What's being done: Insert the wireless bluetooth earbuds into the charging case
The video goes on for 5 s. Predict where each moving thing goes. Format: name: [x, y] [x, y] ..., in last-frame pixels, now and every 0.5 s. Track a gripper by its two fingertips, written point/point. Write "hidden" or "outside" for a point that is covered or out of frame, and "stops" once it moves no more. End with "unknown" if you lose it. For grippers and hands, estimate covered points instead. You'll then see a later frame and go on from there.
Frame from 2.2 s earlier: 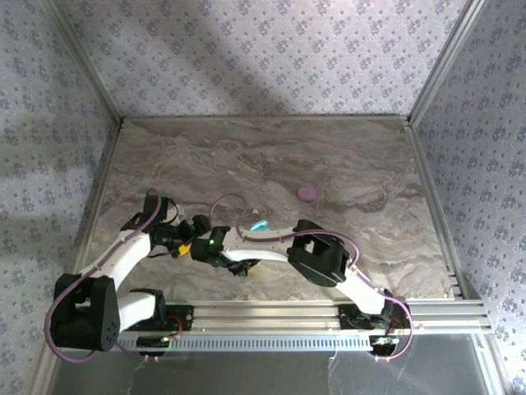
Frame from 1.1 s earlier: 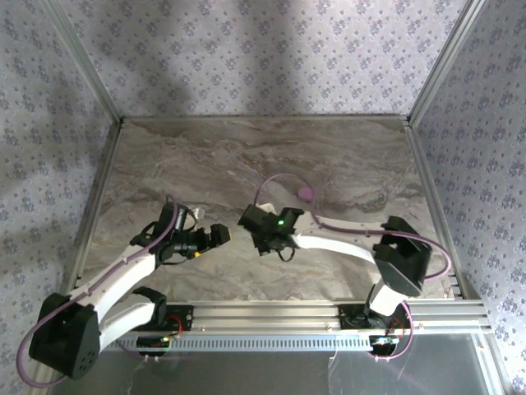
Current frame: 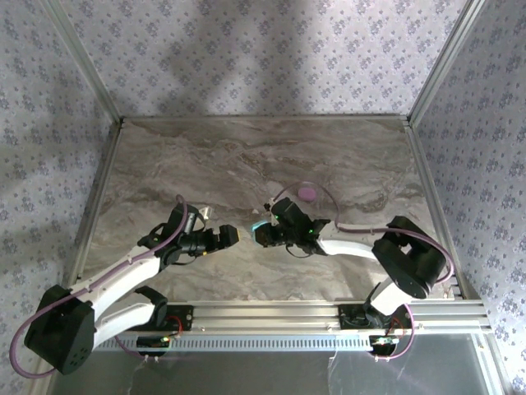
robot's left gripper: [217, 244]/[238, 237] [217, 244]/[237, 236] [216, 244]/[237, 237] [216, 243]/[236, 236] [215, 243]/[235, 235] [214, 244]/[235, 236] [214, 242]/[235, 234] [215, 241]/[236, 233] [228, 228]/[250, 225] [237, 220]/[256, 217] [241, 219]/[249, 216]
robot's right gripper: [256, 235]/[259, 235] [253, 236]/[256, 235] [253, 233]/[256, 233] [254, 233]/[257, 233] [254, 233]/[257, 233] [253, 235]/[259, 235] [256, 233]/[262, 233] [261, 228]/[270, 227] [290, 228]/[304, 229] [299, 237]/[311, 241] [277, 238]/[281, 239]

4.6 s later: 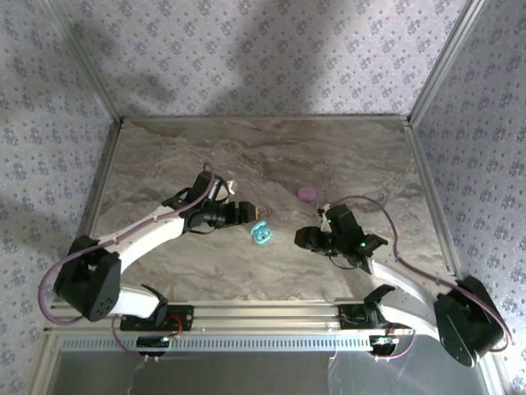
light blue charging case: [261, 232] [261, 232] [261, 232] [258, 232] [260, 235] [259, 235] [259, 235] [260, 235] [260, 235] [262, 226] [267, 214]
robot's left gripper: [238, 220]/[255, 216] [242, 221]/[249, 218] [247, 219]/[251, 218] [249, 223]/[251, 222] [255, 227]/[256, 227] [244, 221]/[249, 220] [213, 224]/[236, 218] [199, 236]/[223, 228] [198, 238]/[221, 230] [200, 237]/[223, 228] [203, 235]/[226, 227]
robot's right gripper: [295, 238]/[305, 242] [274, 239]/[277, 239] [269, 239]/[269, 239] [267, 238]/[267, 238] [268, 237]/[268, 237] [269, 230]/[274, 230] [259, 225]/[280, 218] [249, 234]/[271, 220] [252, 241]/[270, 227] [255, 237]/[267, 228] [268, 207]/[282, 205]

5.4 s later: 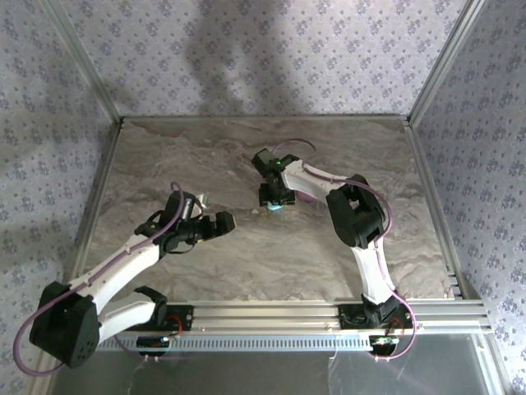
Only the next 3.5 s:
robot's left gripper: [210, 232]/[232, 223] [209, 216]/[233, 211] [176, 202]/[206, 197] [148, 203]/[178, 196] [148, 200]/[177, 196] [146, 190]/[174, 186] [152, 191]/[179, 190] [150, 192]/[178, 189]
robot's right gripper: [267, 203]/[284, 202] [265, 200]/[292, 200] [295, 198]/[325, 196] [354, 198]/[384, 206] [376, 201]/[404, 214] [373, 194]/[401, 205] [358, 189]/[387, 194] [357, 187]/[386, 191]

